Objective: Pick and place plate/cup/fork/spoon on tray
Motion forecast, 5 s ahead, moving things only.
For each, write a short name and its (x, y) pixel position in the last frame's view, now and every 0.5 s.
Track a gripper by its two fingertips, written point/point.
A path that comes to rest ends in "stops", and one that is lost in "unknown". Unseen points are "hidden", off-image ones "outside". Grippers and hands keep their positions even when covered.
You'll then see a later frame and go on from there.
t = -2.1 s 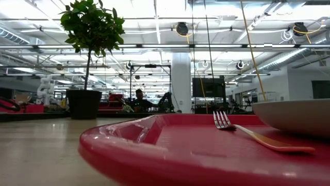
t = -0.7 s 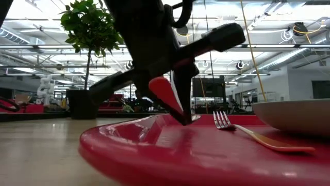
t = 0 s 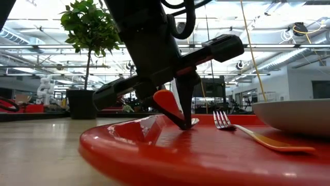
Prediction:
spoon with orange handle: (173, 108) (188, 129) (188, 129) (188, 129) (188, 129) (195, 131) (198, 132) (199, 128) (199, 132) (199, 132) (214, 135)
robot's left gripper: (186, 127)/(189, 126) (185, 128)/(194, 125) (190, 86)/(193, 84) (203, 98)/(203, 98) (180, 115)/(180, 115) (181, 137)/(181, 137) (204, 132)/(204, 132) (196, 139)/(196, 139) (218, 127)/(218, 127) (206, 135)/(206, 135) (223, 148)/(223, 148)

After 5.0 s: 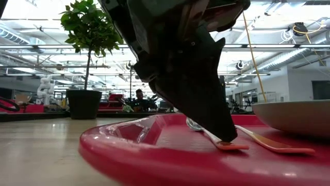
spoon with orange handle: (214, 135) (204, 133) stops
robot's left gripper: (223, 148)/(223, 148) (217, 136)/(217, 136) (257, 47)/(257, 47) (211, 37)/(211, 37) (191, 66)/(191, 66) (162, 74)/(162, 74) (149, 40)/(149, 40) (144, 40)/(144, 40) (142, 39)/(142, 39) (130, 41)/(130, 41) (115, 40)/(115, 40)
robot's right gripper: outside outside outside outside outside (271, 12)/(271, 12) (265, 28)/(265, 28) (262, 36)/(262, 36) (261, 40)/(261, 40) (265, 39)/(265, 39) (263, 44)/(263, 44)

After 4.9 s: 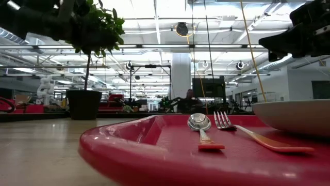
robot's left gripper: (119, 40)/(119, 40) (102, 54)/(102, 54) (96, 53)/(96, 53) (87, 53)/(87, 53) (77, 41)/(77, 41) (78, 43)/(78, 43) stops

